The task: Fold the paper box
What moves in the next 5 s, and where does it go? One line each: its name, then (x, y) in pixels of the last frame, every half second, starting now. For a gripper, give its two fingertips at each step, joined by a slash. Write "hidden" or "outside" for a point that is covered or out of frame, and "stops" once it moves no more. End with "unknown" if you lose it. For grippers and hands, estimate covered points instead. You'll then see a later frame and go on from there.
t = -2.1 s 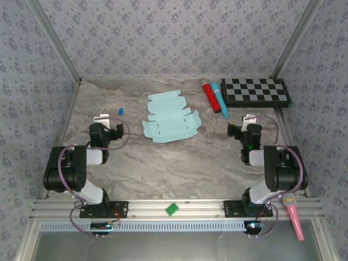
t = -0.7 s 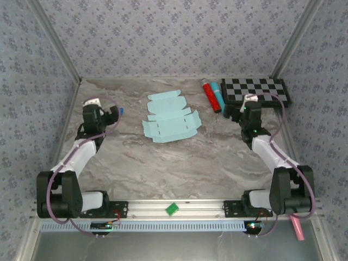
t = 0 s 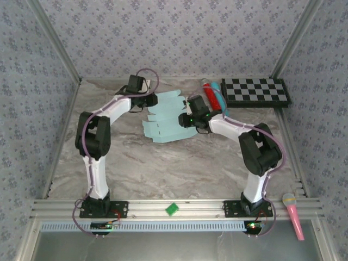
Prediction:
light blue paper box: (171, 118) (171, 118) (167, 121) (164, 123) (162, 123) (162, 123) (162, 123) (167, 130) (170, 138) (170, 138) (172, 140)
robot's left gripper: (154, 101)/(156, 101) (159, 106)/(159, 106) (155, 116)/(155, 116) (161, 139)/(161, 139) (160, 130)/(160, 130) (145, 108)/(145, 108) (145, 119)/(145, 119) (151, 142)/(151, 142) (165, 153)/(165, 153) (158, 139)/(158, 139) (161, 148)/(161, 148)
robot's right gripper: (181, 120)/(186, 120) (179, 128)/(179, 128) (181, 131)/(182, 131) (181, 125)/(181, 125) (183, 126)/(183, 126) (175, 127)/(175, 127) (179, 132)/(179, 132) (184, 125)/(184, 125) (181, 121)/(181, 121) (180, 122)/(180, 122) (179, 126)/(179, 126)

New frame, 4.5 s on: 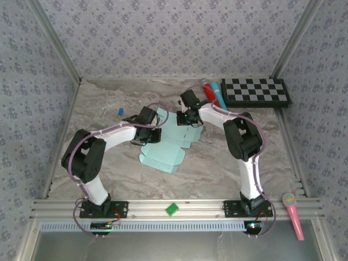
robot's left gripper: (158, 139)/(158, 139) (161, 148)/(161, 148) (164, 149)/(165, 149) (152, 114)/(158, 113) (152, 113)/(160, 112) (151, 117)/(159, 116) (154, 114)/(160, 114) (157, 114)/(163, 114) (162, 115)/(168, 115) (161, 114)/(167, 114) (139, 117)/(148, 117)

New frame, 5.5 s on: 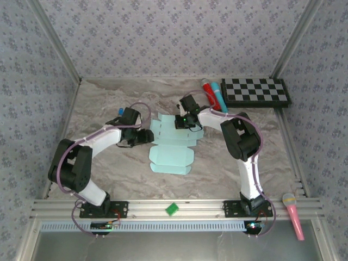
robot's left gripper: (142, 142)/(151, 139) (147, 140)/(155, 137) (150, 141)/(156, 139) (152, 139)/(158, 138) (160, 139)/(166, 139) (155, 137)/(162, 137) (162, 136)/(162, 136) (164, 152)/(164, 152) (161, 154)/(161, 154) stops
robot's right gripper: (177, 126)/(177, 126) (177, 126)/(177, 126) (177, 126)/(177, 126) (177, 126)/(177, 126) (177, 126)/(177, 126) (177, 126)/(177, 126) (176, 125)/(179, 125) (176, 113)/(182, 111) (175, 118)/(181, 114) (175, 120)/(180, 117) (176, 121)/(179, 119)

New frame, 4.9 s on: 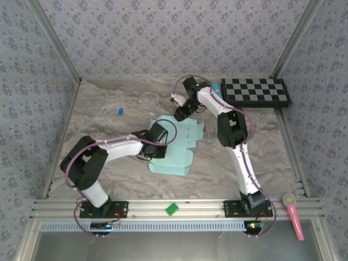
light blue paper box: (173, 144) (173, 144) (172, 142) (171, 137) (170, 134) (170, 132) (169, 129) stops
robot's left gripper: (160, 153)/(160, 153) (160, 153)/(160, 153) (158, 152)/(158, 152) (150, 153)/(153, 154) (149, 154)/(149, 154) (152, 150)/(152, 150) (155, 147)/(155, 147) (156, 146)/(156, 146) (155, 144)/(156, 144) (129, 129)/(135, 128) (122, 120)/(130, 117)
robot's right gripper: (176, 121)/(179, 118) (177, 121)/(179, 119) (179, 120)/(179, 119) (178, 112)/(179, 112) (177, 110)/(177, 110) (175, 109)/(175, 109) (173, 111)/(173, 111) stops

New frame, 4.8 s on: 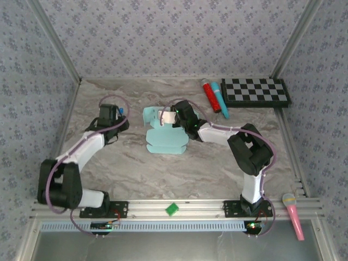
robot's left gripper: (118, 124)/(124, 122) (126, 115)/(134, 112) (134, 114)/(142, 112) (139, 118)/(146, 117) (144, 120)/(150, 119) (147, 120)/(152, 120) (150, 122)/(155, 121) (148, 121)/(154, 121) (138, 118)/(145, 118) (134, 118)/(142, 117) (143, 118)/(150, 118)

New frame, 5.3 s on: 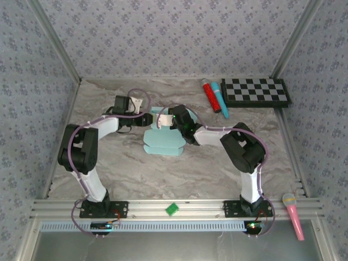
light blue paper box: (168, 130) (167, 129) (167, 128) (167, 128) (162, 128) (158, 129) stops
robot's left gripper: (146, 119)/(152, 119) (149, 117)/(155, 119) (151, 117)/(155, 118) (151, 116)/(153, 117) (150, 115)/(151, 115) (143, 117)/(144, 117) (137, 120)/(138, 120) stops
robot's right gripper: (169, 111)/(169, 111) (170, 111)/(170, 111) (169, 111)/(169, 110) (169, 111)/(169, 110) (166, 117)/(167, 107) (169, 112)/(177, 100) (182, 107)/(189, 104) (178, 106)/(178, 106) (175, 110)/(176, 110) (171, 110)/(172, 110) (169, 109)/(169, 109)

